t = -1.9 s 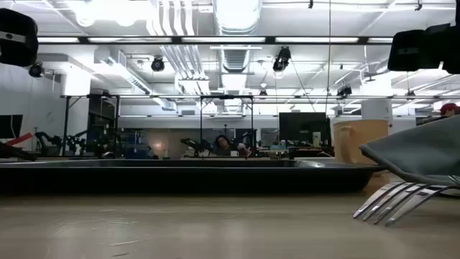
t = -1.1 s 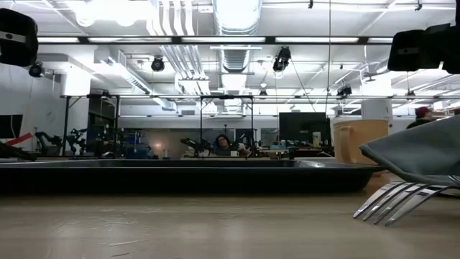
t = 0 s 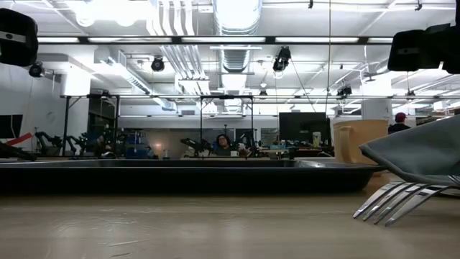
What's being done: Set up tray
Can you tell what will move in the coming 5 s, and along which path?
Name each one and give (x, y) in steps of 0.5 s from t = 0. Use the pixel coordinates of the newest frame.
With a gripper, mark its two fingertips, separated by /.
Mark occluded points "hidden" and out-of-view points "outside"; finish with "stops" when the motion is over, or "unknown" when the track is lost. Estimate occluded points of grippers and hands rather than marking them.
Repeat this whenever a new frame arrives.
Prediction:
robot's right gripper: (433, 38)/(421, 40) (433, 38)/(421, 40) (433, 38)/(421, 40) (433, 38)/(421, 40) (433, 38)/(421, 40) (433, 38)/(421, 40) (433, 38)/(421, 40) (433, 38)/(421, 40) (433, 38)/(421, 40) (432, 29)/(420, 31) outside

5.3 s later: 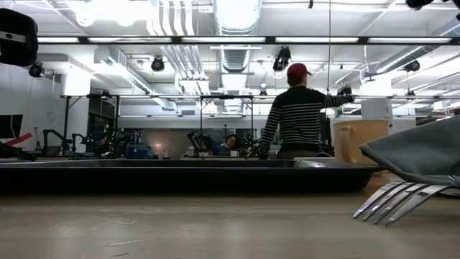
tan mug: (361, 147) (361, 147) (361, 147) (361, 147) (361, 147) (361, 147) (344, 124) (303, 78) (276, 63) (254, 58) (251, 59)
robot's right gripper: outside (372, 16)/(369, 20) (352, 45)/(349, 47) (355, 82)/(349, 84) (359, 112)/(356, 113) (364, 137)/(361, 136) (349, 123)/(349, 123) (297, 77)/(297, 77) (274, 70)/(274, 70) (251, 65)/(251, 65) (250, 63)/(250, 63)

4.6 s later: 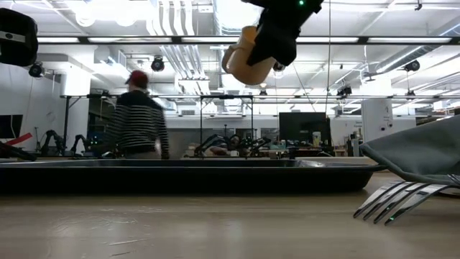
tan mug: (249, 57) (252, 60) (255, 62) (255, 66) (249, 70) (249, 70) (243, 72) (233, 73) (227, 79) (226, 82) (221, 91)
robot's left gripper: outside outside (98, 4)/outside (118, 17)/(116, 14) (167, 53)/(168, 51) (203, 81)/(206, 87) (205, 65)/(209, 70) (207, 65)/(211, 68) (209, 65)/(212, 67) (209, 66)/(211, 67) (205, 73)/(206, 75)
robot's right gripper: (249, 63)/(249, 63) (253, 65)/(253, 65) (254, 67)/(254, 67) (256, 73)/(256, 73) (247, 75)/(247, 75) (246, 75)/(246, 75) (243, 76)/(243, 76) (231, 76)/(231, 76) (220, 83)/(220, 83) (218, 83)/(218, 83) (223, 78)/(225, 74)

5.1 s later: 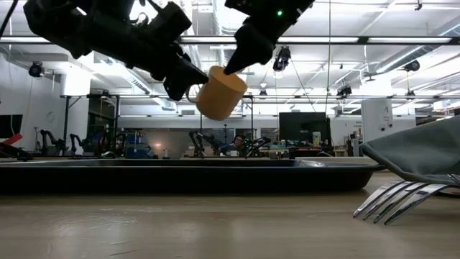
tan mug: (219, 94) (200, 98) (181, 102) (161, 106) (138, 112) (132, 121) (135, 121) (147, 106) (159, 91) (187, 80) (177, 86)
robot's left gripper: (202, 76)/(203, 77) (186, 75)/(188, 76) (168, 82)/(170, 82) (146, 88)/(148, 89) (118, 94)/(120, 94) (112, 105)/(114, 105) (113, 107)/(114, 107) (129, 83)/(131, 83) (142, 74)/(144, 75) (157, 48)/(159, 48) (149, 77)/(151, 78)
robot's right gripper: (228, 72)/(230, 68) (248, 60)/(250, 58) (243, 59)/(244, 58) (250, 42)/(245, 46) (305, 20)/(300, 25) (321, 25)/(317, 29) (318, 29)/(314, 33) (318, 30)/(314, 34) (316, 32)/(313, 36) (317, 38)/(313, 42) (317, 37)/(314, 41)

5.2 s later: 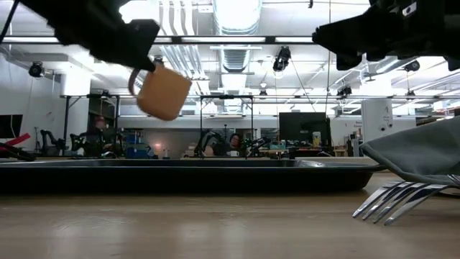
tan mug: (162, 93) (148, 110) (134, 128) (122, 142) (119, 143) (116, 144) stops
robot's left gripper: (151, 68)/(153, 68) (135, 97)/(137, 97) (119, 115)/(122, 115) (112, 123)/(115, 123) (111, 124)/(115, 124) (110, 124)/(116, 124) (108, 123)/(119, 124) (113, 117)/(124, 120) (132, 93)/(140, 99) (143, 74)/(150, 79) (95, 32)/(94, 29)
robot's right gripper: (315, 34)/(311, 38) (313, 37)/(310, 40) (314, 38)/(310, 42) (314, 40)/(310, 43) (314, 39)/(310, 43) (314, 40)/(310, 44) (314, 41)/(310, 45) (314, 41)/(310, 44) (314, 45)/(310, 48) (314, 46)/(311, 48) (314, 50)/(311, 52)

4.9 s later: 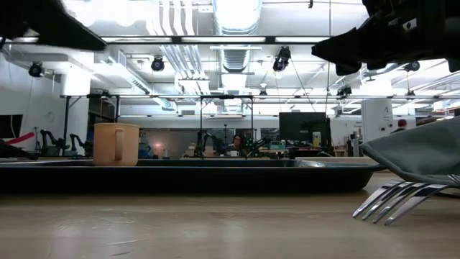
robot's left gripper: (106, 44)/(108, 44) (68, 2)/outside outside outside outside outside outside outside outside outside outside
robot's right gripper: (314, 49)/(311, 52) (314, 50)/(311, 52) (315, 55)/(312, 57) (315, 55)/(312, 57) (315, 60)/(313, 61) (315, 61)/(312, 62) (312, 61)/(310, 63) (310, 93)/(310, 94) (331, 129)/(333, 127) (341, 147)/(344, 144) (354, 167)/(356, 163)

